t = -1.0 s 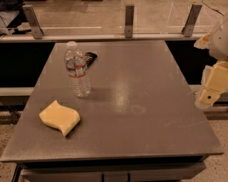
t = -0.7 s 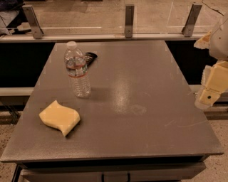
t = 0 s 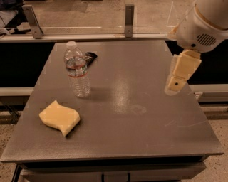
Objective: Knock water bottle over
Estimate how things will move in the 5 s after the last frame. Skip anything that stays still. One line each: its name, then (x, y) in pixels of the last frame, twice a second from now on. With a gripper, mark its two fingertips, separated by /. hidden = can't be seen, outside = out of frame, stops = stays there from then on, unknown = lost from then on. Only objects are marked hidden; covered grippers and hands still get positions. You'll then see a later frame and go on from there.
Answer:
clear plastic water bottle: (78, 71) (78, 71) (78, 71) (78, 71) (78, 71) (78, 71) (79, 70) (88, 66) (99, 64) (111, 78) (129, 88)
robot gripper with yellow fingers: (170, 92)/(168, 37) (129, 82)/(131, 29) (96, 79)/(102, 33) (84, 81)/(91, 38) (73, 83)/(81, 43) (68, 79)/(75, 52) (68, 73)/(73, 59) (77, 68)/(80, 57) (89, 69)/(91, 57) (103, 88)/(103, 75) (122, 98)/(120, 85)

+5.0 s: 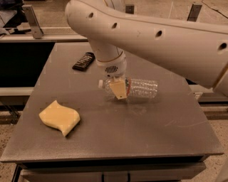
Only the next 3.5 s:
clear plastic water bottle: (129, 88) (134, 87) (133, 87) (132, 85) (131, 83) stops
robot gripper with yellow fingers: (122, 98)/(120, 85) (127, 99)/(124, 82) (125, 101)/(123, 79) (124, 102)/(121, 73) (124, 103)/(120, 67) (127, 102)/(123, 61) (139, 97)/(133, 56) (147, 94)/(140, 53)

